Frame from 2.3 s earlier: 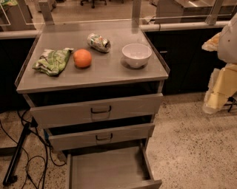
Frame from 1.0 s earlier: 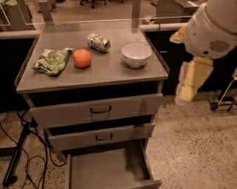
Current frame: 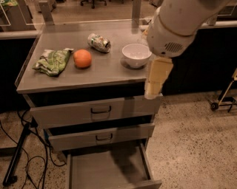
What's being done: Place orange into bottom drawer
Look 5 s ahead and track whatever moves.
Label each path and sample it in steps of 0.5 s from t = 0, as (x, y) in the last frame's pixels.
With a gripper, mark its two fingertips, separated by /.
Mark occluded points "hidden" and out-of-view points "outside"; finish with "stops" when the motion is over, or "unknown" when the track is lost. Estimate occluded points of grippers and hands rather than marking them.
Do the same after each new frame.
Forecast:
robot gripper: (150, 97)/(140, 40) (144, 95)/(135, 38) (132, 88)/(126, 35) (126, 86)/(122, 34) (118, 83)/(116, 33) (112, 81)/(111, 32) (111, 77)/(110, 32) (109, 72)/(109, 31) (103, 70)/(102, 32) (94, 68)/(91, 32) (85, 66)/(80, 32)

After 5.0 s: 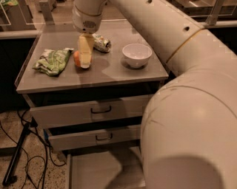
robot gripper: (85, 66)/(80, 32) (84, 68)/(79, 35) (84, 69)/(79, 36) (84, 68)/(79, 38) (84, 68)/(80, 40) (85, 70)/(80, 41) (85, 72)/(80, 44) (84, 70)/(81, 47) (82, 66)/(81, 53) (82, 66)/(81, 53) (83, 64)/(82, 51)

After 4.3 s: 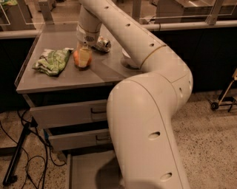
orange: (83, 58) (83, 57) (84, 53) (86, 56) (91, 62) (97, 71) (98, 79) (99, 90) (102, 106) (102, 123) (102, 129)
robot gripper: (82, 66)/(81, 54) (82, 65)/(82, 52) (84, 61)/(83, 48) (85, 64)/(85, 50) (89, 72)/(90, 56) (95, 81)/(95, 64) (96, 90)/(97, 72) (97, 101)/(99, 83) (99, 117)/(100, 101) (99, 133)/(101, 118) (98, 140)/(100, 124)

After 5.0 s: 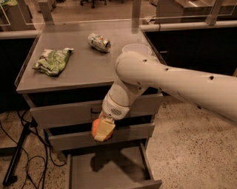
orange: (102, 129) (101, 145) (102, 154) (101, 160) (100, 163) (98, 165) (97, 168) (97, 174) (98, 179) stops
robot gripper: (98, 140)/(100, 124) (97, 155)/(99, 141) (97, 164)/(100, 150) (96, 169)/(100, 157) (94, 172)/(98, 160) (92, 172)/(97, 161) (91, 175)/(96, 165) (91, 180)/(97, 171) (92, 183)/(98, 176) (92, 184)/(99, 178) (93, 182)/(100, 176)

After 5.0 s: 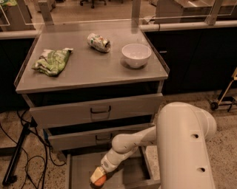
orange: (99, 179) (99, 178) (100, 178) (101, 179) (102, 179) (104, 179) (105, 178) (105, 177) (105, 179) stops
robot gripper: (93, 182)/(100, 176) (93, 181)/(100, 176) (94, 180)/(101, 176) (95, 180)/(102, 177) (96, 179)/(105, 178) (97, 179)/(107, 179) (98, 178)/(108, 178) (98, 177)/(108, 177) (98, 179)/(109, 179) stops

